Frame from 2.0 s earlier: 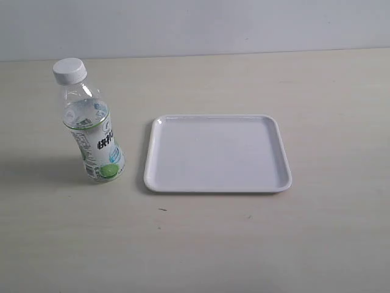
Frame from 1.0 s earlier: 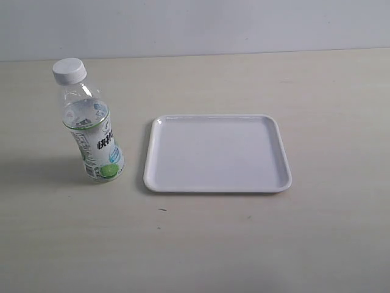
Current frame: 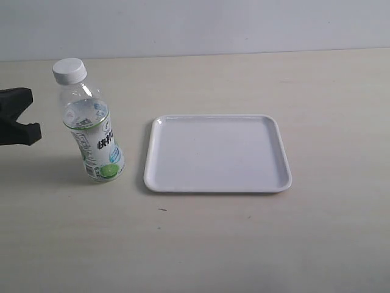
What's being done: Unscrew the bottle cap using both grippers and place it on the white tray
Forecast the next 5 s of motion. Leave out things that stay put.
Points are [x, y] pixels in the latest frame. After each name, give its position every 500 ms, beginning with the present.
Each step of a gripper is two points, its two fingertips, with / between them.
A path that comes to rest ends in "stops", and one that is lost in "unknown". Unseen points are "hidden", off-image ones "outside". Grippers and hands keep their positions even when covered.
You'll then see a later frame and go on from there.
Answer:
clear plastic bottle with lime label: [92, 127] [92, 127] [92, 127] [92, 127] [92, 127] [92, 127] [92, 127] [92, 127] [93, 127] [96, 129] [102, 134]
white bottle cap: [69, 71] [69, 71] [69, 71] [69, 71] [69, 71] [69, 71] [69, 71] [70, 71] [73, 72] [82, 78] [91, 89]
robot's left gripper: [31, 92]/[32, 92] [51, 124]/[52, 124] [61, 154]/[62, 154] [68, 159]/[79, 167] [65, 138]/[106, 169] [89, 130]/[126, 161] [92, 133]/[128, 163] [95, 125]/[131, 155] [102, 128]/[124, 146] [107, 128]/[127, 150] [115, 132]/[132, 159]

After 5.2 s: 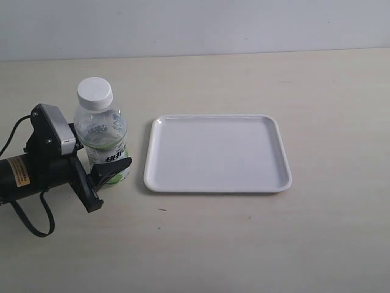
robot's right gripper: outside outside [302, 29]/[303, 29] [170, 72]/[171, 72] [99, 91]/[140, 74] [80, 89]/[121, 72] [77, 100]/[115, 80] [85, 103]/[117, 86] [85, 99]/[115, 84] [86, 100]/[115, 84] [91, 103]/[110, 80]

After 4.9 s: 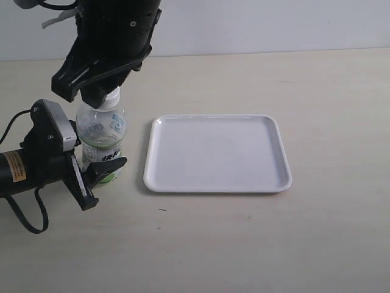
white bottle cap: [103, 94] [102, 94] [100, 94] [97, 93] [94, 92] [94, 92] [95, 92] [96, 91] [99, 91] [99, 91] [95, 91]
robot's right gripper: [90, 102]/[112, 81] [99, 107]/[103, 78] [107, 107]/[94, 78] [111, 105]/[82, 80] [108, 100]/[77, 76] [107, 111]/[75, 62] [89, 105]/[111, 61] [79, 94]/[115, 71] [86, 97]/[114, 80] [88, 99]/[111, 79] [98, 104]/[97, 74]

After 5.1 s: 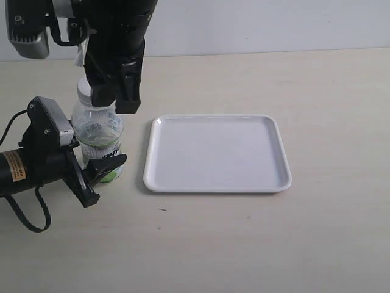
white bottle cap: [94, 91] [91, 88] [87, 84] [88, 84] [91, 85] stops
robot's right gripper: [100, 103]/[94, 73] [106, 100]/[84, 72] [94, 85]/[93, 85] [102, 93]/[82, 75] [81, 111]/[100, 62] [59, 95]/[110, 66] [62, 101]/[110, 76] [66, 99]/[111, 77] [72, 96]/[111, 75] [78, 94]/[106, 78] [87, 99]/[96, 71]

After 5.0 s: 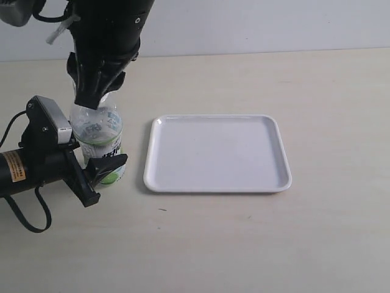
white bottle cap: [91, 86] [87, 81] [85, 78] [86, 79] [87, 80] [87, 79] [88, 80] [93, 79] [91, 80] [83, 80] [81, 80]
robot's right gripper: [87, 99]/[96, 71] [100, 98]/[82, 69] [92, 80]/[92, 80] [105, 93]/[85, 66] [79, 91]/[101, 55] [68, 87]/[107, 63] [68, 85]/[104, 64] [76, 87]/[103, 70] [80, 92]/[94, 66] [92, 95]/[77, 65] [101, 91]/[68, 68]

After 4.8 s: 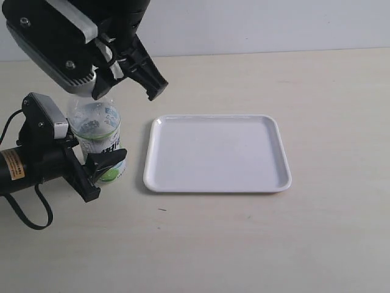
clear plastic bottle with lime label: [96, 129] [96, 129] [95, 127] [94, 124] [93, 121] stops
robot's left gripper: [110, 128]/[129, 152] [110, 128]/[129, 152] [109, 125]/[129, 148] [108, 124]/[128, 143] stops
robot's right gripper: [98, 93]/[71, 66] [102, 89]/[66, 69] [101, 26]/outside [217, 75]/[234, 53] [225, 134]/[241, 116] [219, 155]/[235, 139] [217, 152]/[233, 137] stops

